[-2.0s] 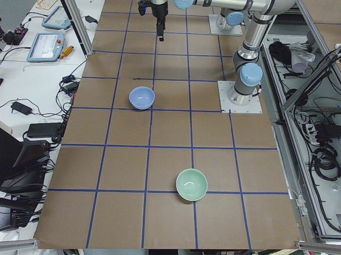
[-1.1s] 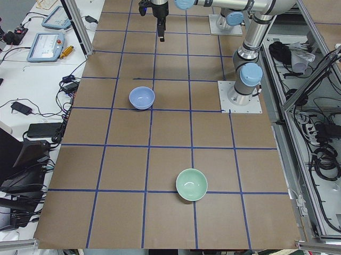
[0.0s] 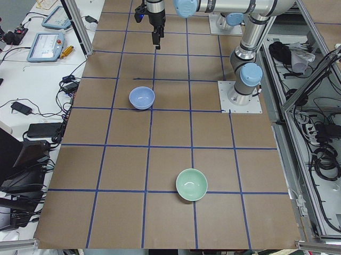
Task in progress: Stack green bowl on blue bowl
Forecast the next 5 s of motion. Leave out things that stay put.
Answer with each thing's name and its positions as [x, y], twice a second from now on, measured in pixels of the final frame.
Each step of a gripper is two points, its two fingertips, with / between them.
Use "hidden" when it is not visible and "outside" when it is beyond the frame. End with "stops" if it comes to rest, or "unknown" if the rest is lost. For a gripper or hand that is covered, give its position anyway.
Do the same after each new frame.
robot's left gripper: [159, 49]/[162, 38] [158, 75]/[166, 63] [166, 100]/[176, 87] [173, 128]/[186, 116] [189, 151]/[203, 139] [201, 168]/[216, 158] [203, 181]/[218, 172] [196, 184]/[211, 178] [193, 184]/[209, 178] [195, 184]/[210, 178] [197, 184]/[211, 179]

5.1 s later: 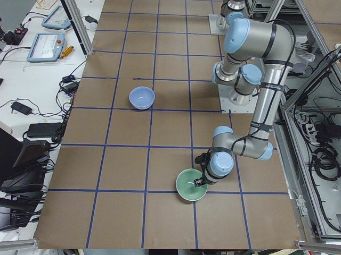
green bowl: [192, 185] [192, 186] [192, 186] [191, 185] [183, 178] [170, 165] [158, 150] [147, 127] [137, 104] [134, 93] [137, 92]
robot's left gripper: [198, 184]/[211, 179] [204, 183]/[206, 182] [204, 182]/[205, 182] [203, 181]/[204, 181] [199, 178]/[200, 178] [189, 169]/[190, 169] [169, 146]/[170, 146] [155, 121]/[156, 121] [146, 98]/[147, 98] [147, 88]/[148, 87] [150, 88]/[151, 87]

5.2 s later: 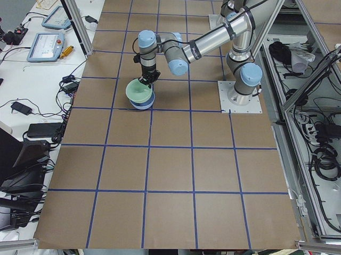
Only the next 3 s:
robot's left gripper: [150, 88]/[151, 87] [147, 89]/[154, 85] [147, 80]/[157, 71] [156, 59]/[160, 47] [163, 47]/[163, 35] [166, 42]/[165, 31] [166, 42]/[166, 31]

